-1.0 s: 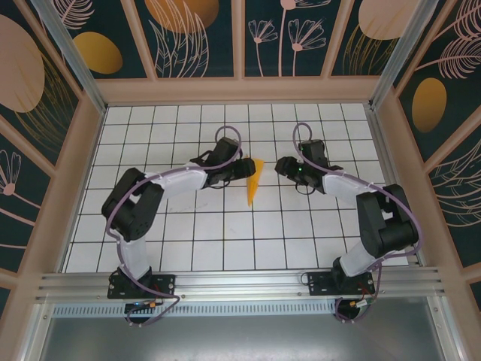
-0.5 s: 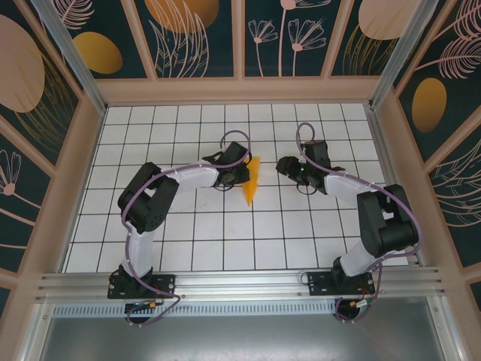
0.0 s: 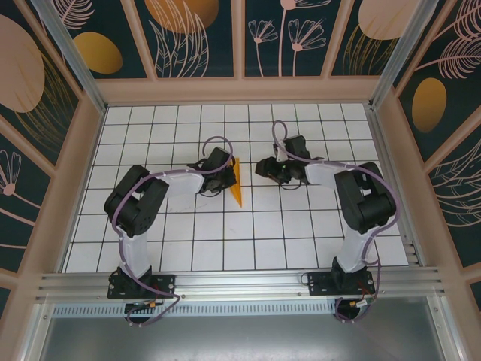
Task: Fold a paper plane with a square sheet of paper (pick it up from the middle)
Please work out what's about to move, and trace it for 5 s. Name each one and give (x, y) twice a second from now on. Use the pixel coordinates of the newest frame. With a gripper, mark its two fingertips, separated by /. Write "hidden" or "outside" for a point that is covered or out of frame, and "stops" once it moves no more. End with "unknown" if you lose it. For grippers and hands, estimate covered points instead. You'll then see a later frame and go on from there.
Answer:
orange paper plane: (235, 179) (238, 178) (240, 178) (242, 178) (244, 180) (244, 180) (243, 180) (247, 178) (254, 169) (261, 160) (262, 158)
robot's left gripper: (229, 180)/(230, 180) (232, 179)/(233, 179) (231, 179)/(231, 179) (228, 180)/(230, 179) (228, 179)/(232, 176) (224, 179)/(230, 175) (192, 179)/(207, 168) (189, 183)/(206, 171) stops
robot's right gripper: (256, 171)/(264, 175) (242, 170)/(250, 173) (248, 173)/(248, 174) (254, 174)/(255, 174) (252, 172)/(256, 173) (254, 169)/(264, 170) (238, 167)/(248, 167) (249, 167)/(250, 167) (266, 150)/(267, 150) (264, 148)/(273, 149) (262, 136)/(275, 137)

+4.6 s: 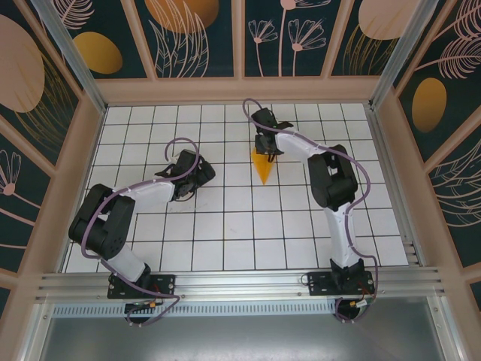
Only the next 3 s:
robot's left gripper: (189, 184)/(208, 172) (185, 183)/(206, 171) (144, 156)/(169, 144) (111, 178)/(137, 165) (120, 167)/(146, 159) (127, 165)/(154, 160) (127, 165)/(154, 160)
robot's right gripper: (263, 148)/(273, 148) (263, 133)/(278, 134) (328, 125)/(354, 138) (348, 167)/(372, 181) (335, 159)/(360, 167) (327, 159)/(351, 163) (326, 158)/(351, 162)

